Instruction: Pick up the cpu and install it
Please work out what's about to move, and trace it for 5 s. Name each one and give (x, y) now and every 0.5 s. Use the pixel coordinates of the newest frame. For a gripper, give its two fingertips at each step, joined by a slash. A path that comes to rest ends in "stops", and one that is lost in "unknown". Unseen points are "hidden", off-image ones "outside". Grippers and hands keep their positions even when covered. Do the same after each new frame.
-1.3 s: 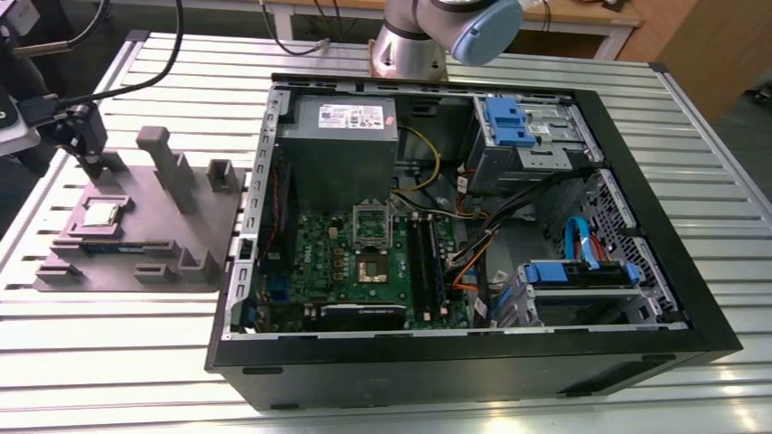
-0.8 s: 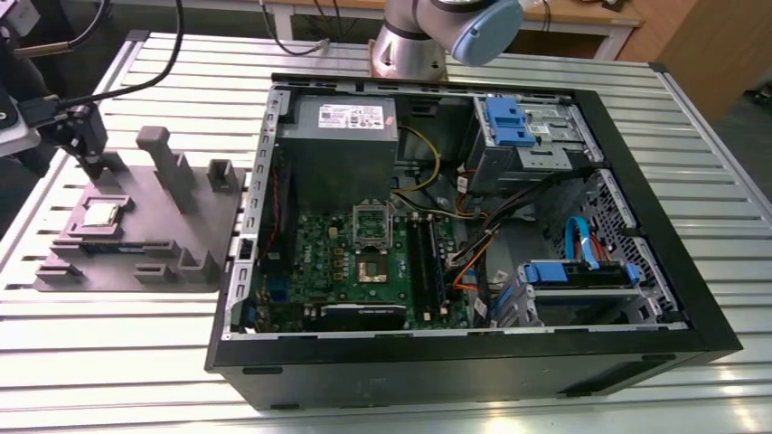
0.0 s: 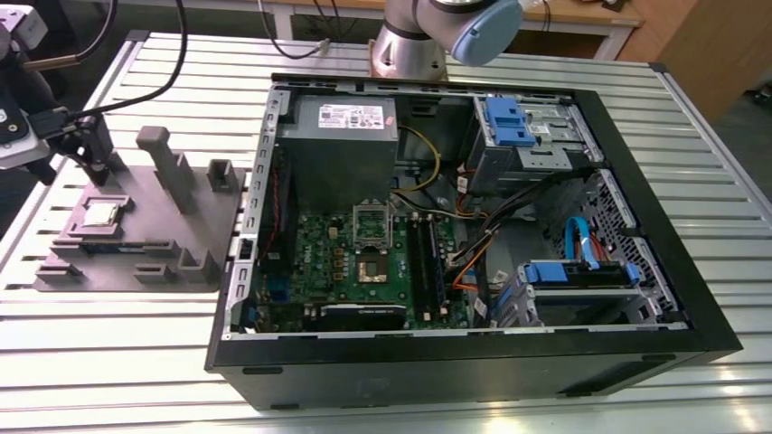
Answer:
gripper: (109, 190)/(63, 191) (110, 191)/(64, 192) (111, 192)/(65, 193) (111, 193)/(65, 194) (112, 194)/(66, 195) (112, 194)/(67, 195) (112, 195)/(67, 196) (113, 197)/(68, 198) (115, 201)/(70, 203) (117, 204)/(72, 206) (119, 207)/(74, 208)

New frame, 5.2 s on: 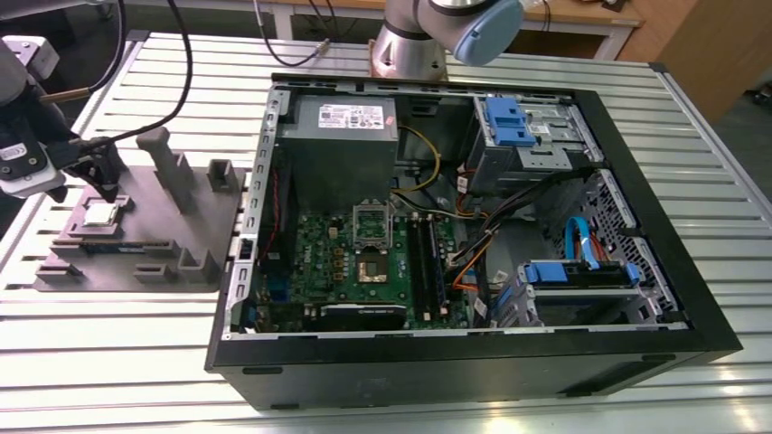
gripper: (119, 207)/(75, 208) (119, 207)/(75, 209) (120, 208)/(76, 210) (120, 208)/(76, 210) (121, 210)/(77, 211) (123, 213)/(80, 214) (124, 215)/(81, 217) (124, 218)/(81, 219) stops

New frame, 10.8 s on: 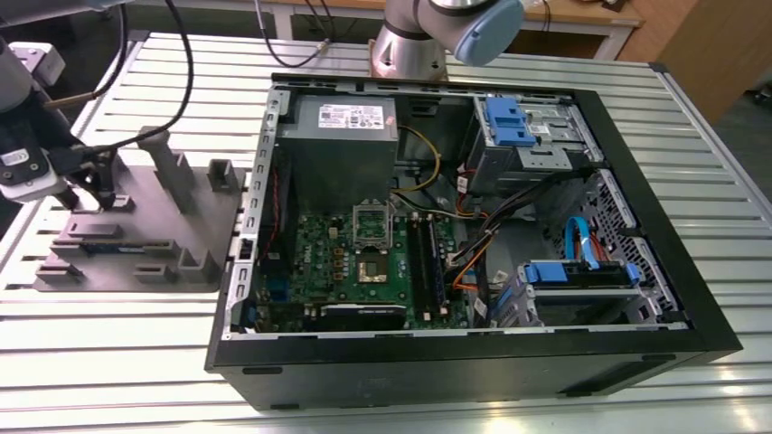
silver square CPU: (89, 200) (85, 194) (81, 190) (79, 188) (78, 185) (76, 183) (73, 181) (70, 177) (67, 174) stops
gripper: (115, 213)/(85, 214) (109, 206)/(77, 206) (108, 205)/(77, 205) (108, 205)/(77, 205) (107, 203)/(75, 203) (103, 199)/(72, 199) (100, 195)/(67, 195) (97, 191)/(64, 191) (96, 189)/(62, 190) stops

